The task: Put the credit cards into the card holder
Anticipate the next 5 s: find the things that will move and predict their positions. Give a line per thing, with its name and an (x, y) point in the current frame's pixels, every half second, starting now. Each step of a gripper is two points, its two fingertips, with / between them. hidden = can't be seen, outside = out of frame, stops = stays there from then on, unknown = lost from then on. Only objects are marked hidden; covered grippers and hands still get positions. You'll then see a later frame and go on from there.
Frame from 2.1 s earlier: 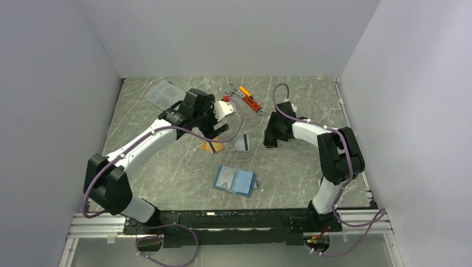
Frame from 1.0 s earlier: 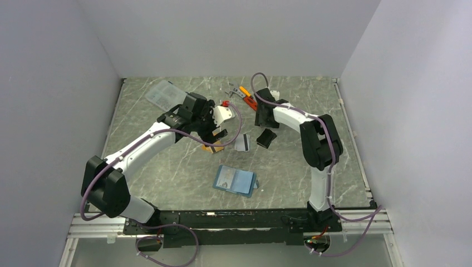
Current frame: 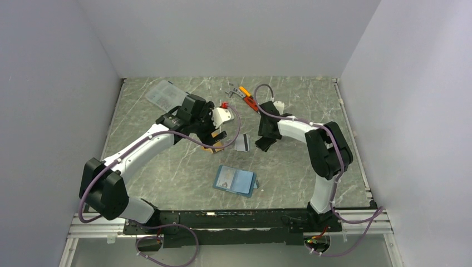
robot's left gripper: (210, 121)/(218, 140) (207, 119)/(216, 138) (198, 114)/(209, 132) (242, 125)/(246, 139) (254, 128)/(257, 140) (255, 131)/(258, 144) (256, 133)/(259, 146) (258, 137)/(261, 149) (252, 134)/(256, 147) stops
robot's right gripper: (263, 135)/(274, 137) (260, 139)/(271, 141) (261, 129)/(273, 132) (269, 151)/(278, 157) (268, 146)/(274, 153) stops

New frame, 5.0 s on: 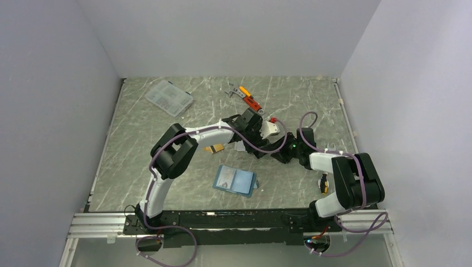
robot's left gripper: (254, 138)/(258, 150) (254, 148)/(257, 159) (255, 150)/(257, 160) (253, 152)/(255, 161) (253, 152)/(254, 161) (253, 153)/(254, 161) (252, 153)/(254, 161) (250, 151)/(252, 160) (247, 123)/(252, 139) (247, 138)/(250, 145) (252, 145)/(251, 149)
robot's right gripper: (268, 147)/(272, 154) (265, 148)/(269, 155) (264, 148)/(268, 155) (266, 151)/(270, 157) (267, 145)/(271, 150) (265, 145)/(270, 149) (265, 150)/(267, 153) (264, 150)/(264, 150) (267, 145)/(267, 145) (267, 140)/(267, 140) (263, 139)/(263, 139)

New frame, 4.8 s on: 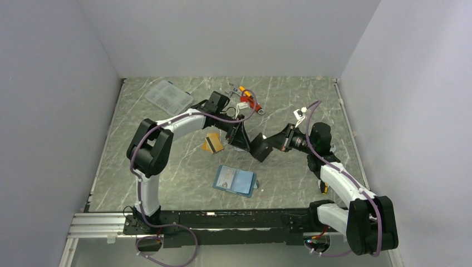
black credit card: (260, 146) (259, 145) (257, 145) (258, 141) (257, 140) (257, 140) (252, 141) (249, 143) (246, 145) (246, 151) (247, 153)
robot's left gripper: (250, 145)/(250, 150) (253, 147)/(252, 148) (254, 147)/(254, 147) (255, 143)/(255, 143) (253, 143)/(253, 143) (253, 141)/(252, 142) (251, 140)/(250, 140) (248, 142)/(247, 142) (246, 144)/(245, 144) (249, 135)/(248, 136) (250, 137)/(250, 138)
robot's right gripper: (264, 140)/(264, 140) (261, 140)/(261, 140) (260, 140)/(261, 141) (255, 140)/(256, 140) (256, 140)/(256, 140) (257, 139)/(257, 139) (252, 139)/(252, 139) (247, 141)/(247, 141) (245, 145)/(245, 145) (248, 151)/(248, 151) (247, 152)/(247, 152)

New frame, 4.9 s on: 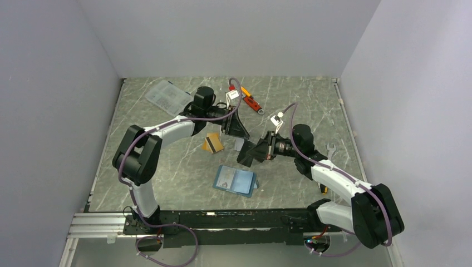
black credit card: (247, 153) (252, 147) (260, 137) (259, 138) (257, 140) (256, 140) (257, 138) (255, 134) (252, 130) stops
robot's left gripper: (249, 136)/(249, 138) (247, 136)/(247, 138) (253, 146)/(253, 148) (249, 142)/(249, 143) (247, 142)/(247, 142) (246, 139)/(246, 139) (247, 137)/(247, 137) (242, 132)/(242, 132) stops
robot's right gripper: (247, 153)/(247, 153) (257, 141)/(257, 141) (258, 137)/(258, 137) (258, 140)/(258, 140) (256, 141)/(256, 141) (254, 142)/(255, 142) (254, 147)/(254, 148) (256, 147)/(257, 147) (262, 146)/(265, 147) (266, 139)/(270, 141) (261, 137)/(264, 138)

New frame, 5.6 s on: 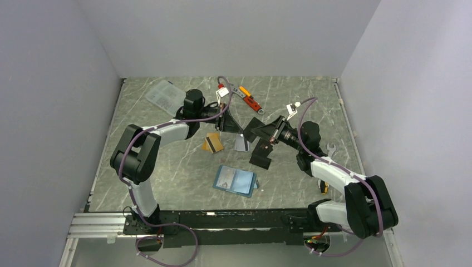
black credit card: (253, 130) (253, 157) (252, 183) (255, 190) (255, 191) (255, 192) (255, 194) (255, 196) (255, 196) (253, 194) (249, 189)
robot's left gripper: (243, 132)/(243, 132) (242, 132)/(243, 134) (227, 162)/(227, 168) (222, 171)/(222, 176) stops
robot's right gripper: (252, 130)/(252, 130) (250, 139)/(251, 139) (251, 183)/(252, 183) (255, 191)/(255, 191) (255, 191)/(255, 191) (255, 192)/(255, 192) (254, 193)/(254, 193) (254, 196)/(254, 196) (254, 196)/(254, 196) (252, 193)/(252, 193) (247, 186)/(247, 186)

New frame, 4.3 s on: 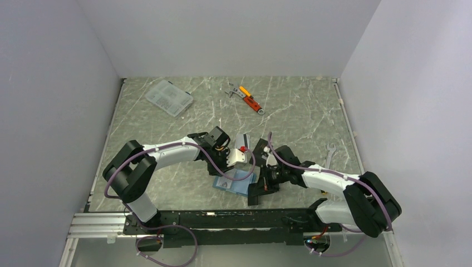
black credit card: (254, 195) (252, 191) (244, 183) (237, 180) (235, 178) (236, 177) (239, 174) (242, 176) (243, 180) (248, 180) (253, 179)
blue card holder: (236, 181) (236, 181) (234, 181) (233, 181) (233, 182) (233, 182) (234, 184) (236, 184) (235, 185) (240, 190) (246, 195)
robot's left gripper: (222, 172)/(222, 175) (222, 172)/(222, 175) (216, 173)/(215, 177) (212, 172)/(211, 177) (218, 174)/(216, 179) (222, 168)/(220, 173) (222, 178)/(221, 182) (221, 183)/(219, 190) (216, 172)/(215, 178) (223, 185)/(221, 190) (221, 187)/(220, 191)
robot's right gripper: (253, 194)/(253, 194) (250, 191)/(250, 191) (242, 182)/(242, 182) (236, 180)/(236, 180) (233, 178)/(233, 178) (236, 177)/(236, 177) (238, 171)/(238, 171) (241, 175)/(241, 175) (242, 180)/(242, 180) (249, 177)/(249, 177) (250, 182)/(250, 182)

